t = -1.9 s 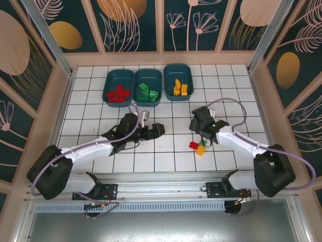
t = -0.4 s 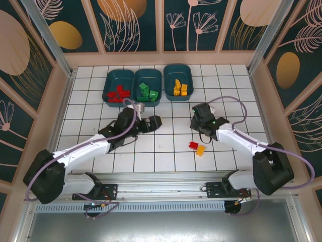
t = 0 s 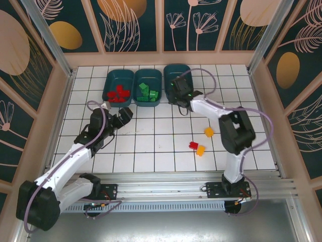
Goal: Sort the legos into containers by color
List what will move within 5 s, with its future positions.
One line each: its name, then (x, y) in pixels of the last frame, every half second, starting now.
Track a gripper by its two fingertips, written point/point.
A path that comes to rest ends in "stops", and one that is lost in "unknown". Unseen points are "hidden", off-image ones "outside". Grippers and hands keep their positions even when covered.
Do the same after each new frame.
red lego brick: (194, 146) (194, 146) (194, 146) (190, 147) (187, 148) (183, 150) (183, 150) hidden hidden (119, 99) (119, 99)
robot's left gripper: (117, 120)/(130, 111) (117, 125)/(128, 115) (128, 126)/(139, 119) (140, 132)/(151, 127) (140, 131)/(151, 126) (140, 131)/(151, 126) (140, 130)/(151, 125) (119, 126)/(129, 116) (105, 134)/(111, 121) (108, 133)/(114, 121) (126, 127)/(134, 119)
robot's right gripper: (172, 97)/(175, 98) (146, 93)/(156, 93) (176, 117)/(188, 116) (187, 141)/(200, 142) (180, 143)/(189, 143) (176, 147)/(188, 146) (180, 148)/(186, 147) (165, 129)/(171, 128) (124, 100)/(130, 99) (116, 92)/(127, 89) (159, 108)/(171, 107)

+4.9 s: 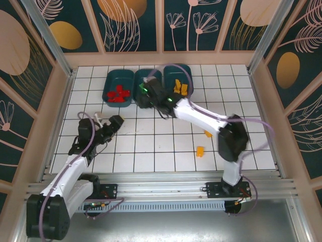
yellow lego brick: (200, 151) (200, 151) (197, 149) hidden (174, 93) (174, 93) (174, 93) (174, 93) (174, 93) hidden hidden
yellow lego brick: (209, 132) hidden hidden (209, 132) (209, 132) (208, 132) hidden hidden hidden hidden (188, 84)
robot's left gripper: (116, 129)/(123, 119) (151, 131)/(160, 127) (151, 129)/(161, 125) (122, 125)/(131, 116) (123, 129)/(133, 120) (153, 129)/(163, 125) (159, 130)/(169, 127) (157, 129)/(167, 126) (120, 114)/(131, 105) (112, 121)/(124, 112) (94, 99)/(107, 90)
robot's right gripper: (142, 99)/(154, 96) (193, 140)/(206, 143) (195, 144)/(199, 145) (179, 93)/(184, 94) (175, 80)/(186, 80) (202, 119)/(216, 122) (199, 132)/(211, 134) (202, 131)/(207, 132) (187, 94)/(191, 95) (179, 81)/(190, 82) (173, 83)/(192, 80)

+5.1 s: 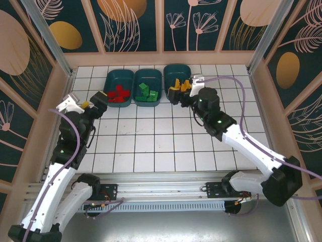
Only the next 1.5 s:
robot's left gripper: (88, 102)/(101, 92) (82, 120)/(99, 113) (80, 120)/(98, 114) (81, 113)/(99, 108)
robot's right gripper: (172, 88)/(190, 85) (206, 100)/(224, 100) (215, 110)/(232, 111) (215, 111)/(232, 112)

